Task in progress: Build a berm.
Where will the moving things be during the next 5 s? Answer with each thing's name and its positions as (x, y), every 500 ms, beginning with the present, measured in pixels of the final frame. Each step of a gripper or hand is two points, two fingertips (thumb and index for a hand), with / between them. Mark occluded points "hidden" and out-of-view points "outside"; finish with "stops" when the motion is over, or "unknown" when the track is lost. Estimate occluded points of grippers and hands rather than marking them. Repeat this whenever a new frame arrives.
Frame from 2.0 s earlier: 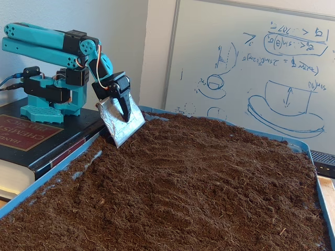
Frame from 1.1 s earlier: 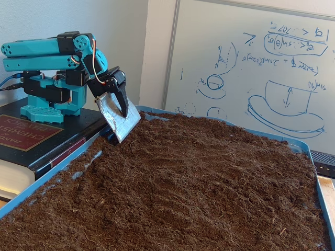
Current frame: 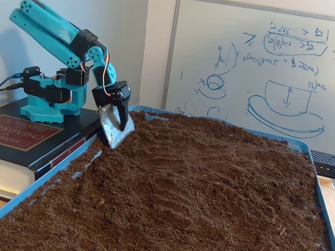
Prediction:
foil-covered scraper blade: (116, 125) (123, 127) (136, 129) (146, 121) (143, 105) (131, 111) (136, 117) (143, 123) (146, 125) (147, 125) (168, 109)
black robot gripper: (122, 131)/(118, 131) (128, 135)/(123, 135) (144, 137)/(137, 137) (154, 129)/(147, 129) (148, 109)/(143, 110) (135, 116)/(130, 114) (140, 124)/(135, 122) (148, 131)/(141, 129) (150, 133)/(144, 131) (153, 133)/(146, 131) (175, 114)/(168, 114)

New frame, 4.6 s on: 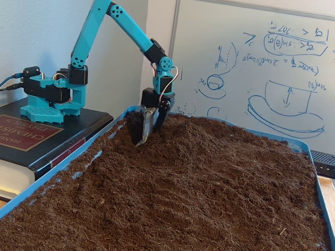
foil-covered scraper blade: (148, 125) (172, 106) (196, 87) (139, 111) (117, 133) (135, 140) (152, 135) (160, 126) (139, 128) (114, 137) (111, 143)
black robot gripper: (153, 133)/(146, 131) (178, 111)/(172, 111) (203, 88)/(197, 91) (144, 116)/(139, 117) (121, 142)/(116, 141) (142, 149)/(135, 148) (162, 144)/(153, 145) (169, 135)/(161, 136) (146, 133)/(140, 134) (120, 143)/(114, 143) (117, 150)/(111, 150)

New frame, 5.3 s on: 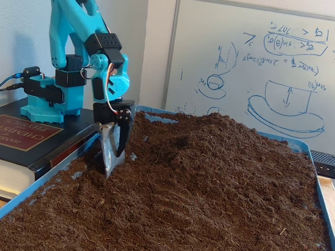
foil-covered scraper blade: (112, 149) (122, 154) (133, 158) (158, 143) (161, 127) (132, 131) (92, 151) (86, 157) (87, 158) (88, 158) (94, 160)
black robot gripper: (118, 156)/(111, 156) (131, 163)/(123, 162) (144, 167)/(133, 166) (169, 150)/(159, 151) (169, 133)/(162, 134) (140, 137)/(133, 138) (100, 157)/(93, 157) (93, 163)/(86, 163) (94, 164)/(87, 163) (95, 164)/(89, 164) (102, 168)/(95, 167)

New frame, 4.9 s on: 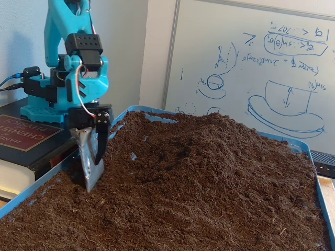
foil-covered scraper blade: (89, 158) (115, 168) (127, 169) (151, 159) (176, 152) (171, 141) (176, 124) (219, 104) (263, 141) (254, 158) (244, 176)
black robot gripper: (96, 165)/(90, 164) (125, 179)/(116, 177) (137, 179)/(127, 177) (165, 168)/(153, 168) (189, 155)/(177, 159) (183, 147)/(172, 150) (186, 133)/(177, 135) (231, 111)/(224, 115) (272, 144)/(266, 148) (262, 161)/(256, 164) (253, 178)/(246, 180)

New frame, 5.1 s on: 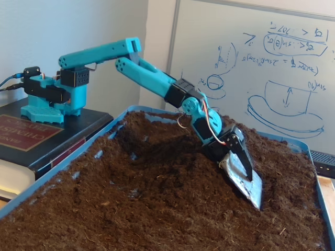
foil-covered scraper blade: (242, 179) (221, 170) (213, 163) (227, 127) (234, 172) (210, 183) (195, 180) (234, 146) (255, 134) (243, 147) (230, 153)
black robot gripper: (251, 181)/(244, 184) (229, 174)/(222, 176) (220, 166)/(214, 168) (236, 131)/(230, 133) (244, 175)/(237, 177) (219, 187)/(212, 187) (204, 185)/(197, 185) (242, 148)/(236, 150) (263, 135)/(257, 138) (251, 149)/(245, 151) (237, 155)/(231, 157)

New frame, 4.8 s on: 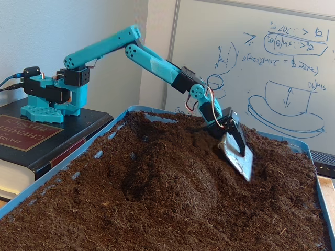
foil-covered scraper blade: (237, 155) (220, 149) (223, 142) (239, 134) (253, 140) (251, 147) (238, 148) (221, 145) (221, 116) (187, 116) (144, 126)
black robot gripper: (243, 157)/(238, 159) (227, 152)/(221, 154) (231, 146)/(225, 148) (250, 138)/(243, 140) (262, 145)/(256, 147) (258, 148)/(252, 150) (244, 149)/(239, 151) (227, 147)/(222, 148) (229, 118)/(223, 120) (195, 121)/(189, 123) (151, 134)/(145, 134)
human hand: outside outside outside (115, 174)/(106, 159) (171, 197)/(135, 176) (280, 166)/(255, 151) (255, 127)/(238, 116) (187, 135)/(167, 130) (179, 121)/(151, 121) (197, 154)/(158, 154) (220, 201)/(170, 200)

